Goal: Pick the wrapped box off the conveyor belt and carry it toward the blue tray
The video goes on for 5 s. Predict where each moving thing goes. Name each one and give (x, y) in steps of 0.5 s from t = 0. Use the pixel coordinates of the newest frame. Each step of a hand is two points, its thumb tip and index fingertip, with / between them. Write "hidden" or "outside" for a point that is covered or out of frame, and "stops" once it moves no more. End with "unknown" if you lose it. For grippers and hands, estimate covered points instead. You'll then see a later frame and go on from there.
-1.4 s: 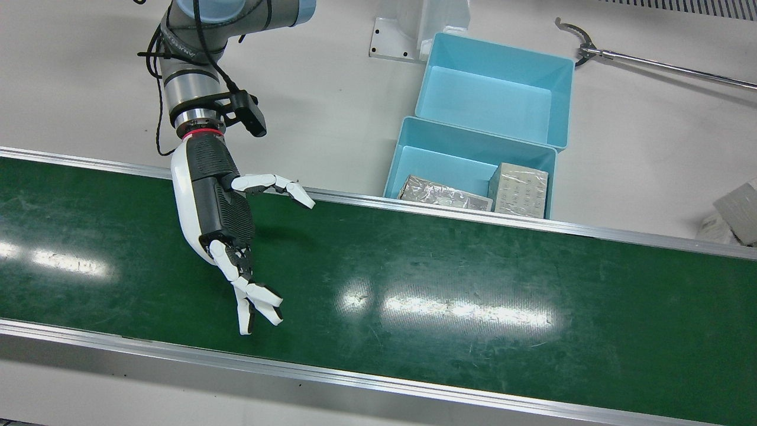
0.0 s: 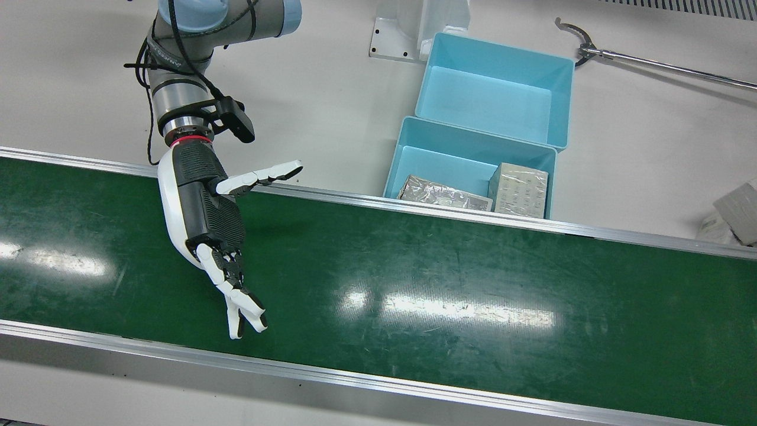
plastic-wrapped white box: (744, 213) (749, 290) (746, 331) (731, 323) (715, 315) (678, 308) (642, 302) (605, 296) (571, 291) (537, 286) (492, 279)
five-fingered robot hand: (300, 166)/(264, 328) (300, 162)/(262, 329) (296, 165)/(257, 328) (289, 179)/(247, 325) (282, 192)/(238, 323) (282, 191)/(237, 325) (282, 190)/(235, 327) (282, 189)/(235, 329) (289, 188)/(244, 326) (296, 187)/(253, 324) (298, 187)/(257, 323)

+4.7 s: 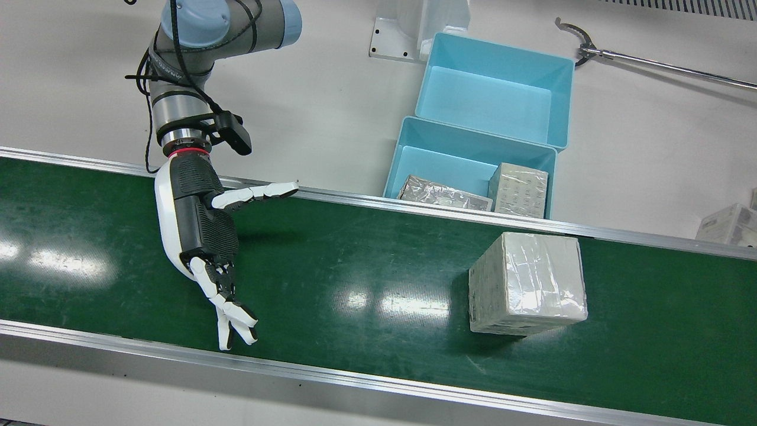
plastic-wrapped white box: (526, 284) (476, 277) (428, 270) (391, 264) (350, 259) (312, 255) (283, 248) (384, 197) (484, 145) (524, 137) (556, 135)
five-fingered robot hand: (298, 187)/(255, 323) (299, 187)/(258, 322) (299, 187)/(260, 322) (298, 189)/(260, 321) (299, 191)/(262, 320) (295, 197)/(265, 312) (295, 201)/(273, 300) (372, 158)/(381, 243) (449, 114)/(488, 186) (494, 105)/(522, 168) (533, 101)/(546, 156)

